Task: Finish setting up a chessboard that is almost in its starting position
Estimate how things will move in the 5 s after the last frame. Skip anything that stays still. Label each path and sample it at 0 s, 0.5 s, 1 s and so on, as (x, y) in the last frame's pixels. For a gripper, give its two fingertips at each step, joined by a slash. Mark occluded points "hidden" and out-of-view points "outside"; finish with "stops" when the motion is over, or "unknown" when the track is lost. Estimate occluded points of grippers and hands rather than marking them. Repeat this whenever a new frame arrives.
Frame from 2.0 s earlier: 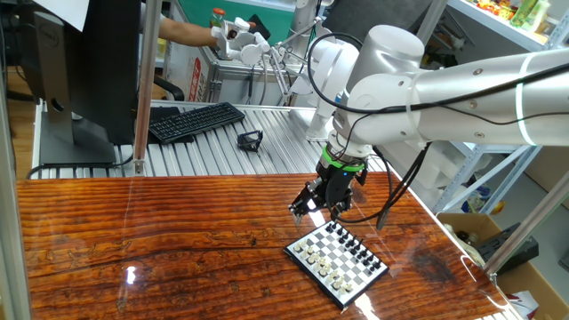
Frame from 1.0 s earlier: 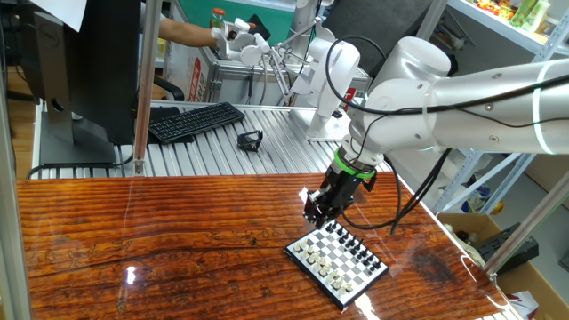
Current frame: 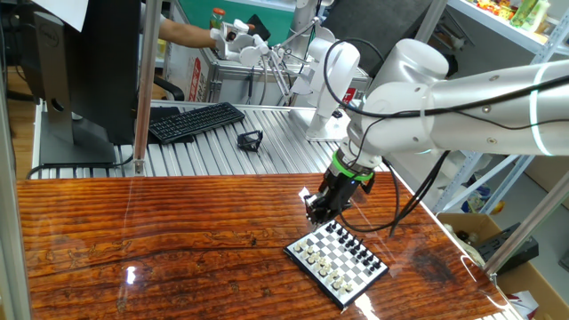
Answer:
black robot gripper: (312, 229)/(314, 230) (300, 234)/(301, 235) (294, 235)/(295, 236) (276, 228)/(278, 229) (265, 222)/(266, 223) stops

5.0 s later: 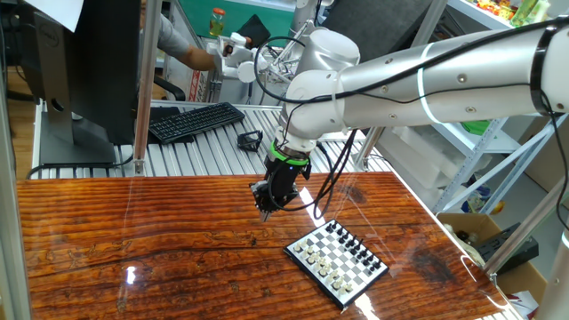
black robot gripper: (264, 221)/(266, 222) (263, 220)/(265, 221) (264, 221)/(266, 222) (263, 221)/(265, 222) (259, 222)/(261, 223) (255, 225)/(257, 225) (253, 228)/(255, 229) stops

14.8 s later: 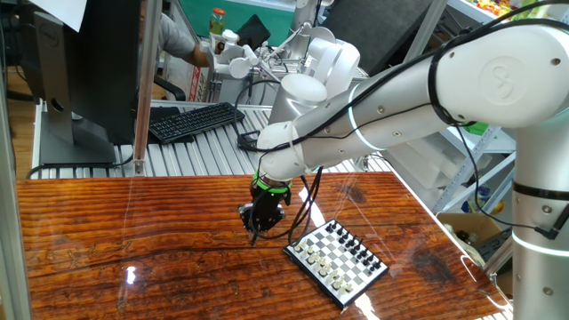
black chess piece: (253, 241) (256, 236) (260, 232) (267, 227) (270, 225) (271, 225) (276, 228) (280, 228) (287, 219) (292, 215) (292, 216)
black robot gripper: (252, 240)/(255, 241) (254, 236)/(258, 236) (259, 231)/(263, 231) (266, 225)/(269, 226) (269, 223)/(272, 224) (270, 223)/(274, 224) (276, 227)/(279, 228) (279, 226)/(282, 227) (286, 217)/(289, 219) (290, 214)/(294, 215) (291, 214)/(294, 215)

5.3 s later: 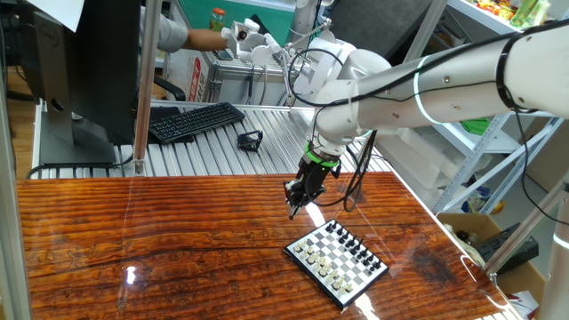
black chess piece: (292, 216) (291, 215) (291, 215) (291, 216) (291, 215) (292, 216) (300, 221) (313, 227) (319, 227) (328, 227) (331, 228)
black robot gripper: (291, 214)/(294, 215) (289, 213)/(293, 214) (289, 213)/(293, 214) (290, 214)/(293, 215) (289, 214)/(293, 214) (290, 215)/(293, 215) (298, 219)/(302, 220) (312, 225)/(316, 226) (319, 225)/(322, 226) (327, 226)/(330, 227) (330, 226)/(333, 228)

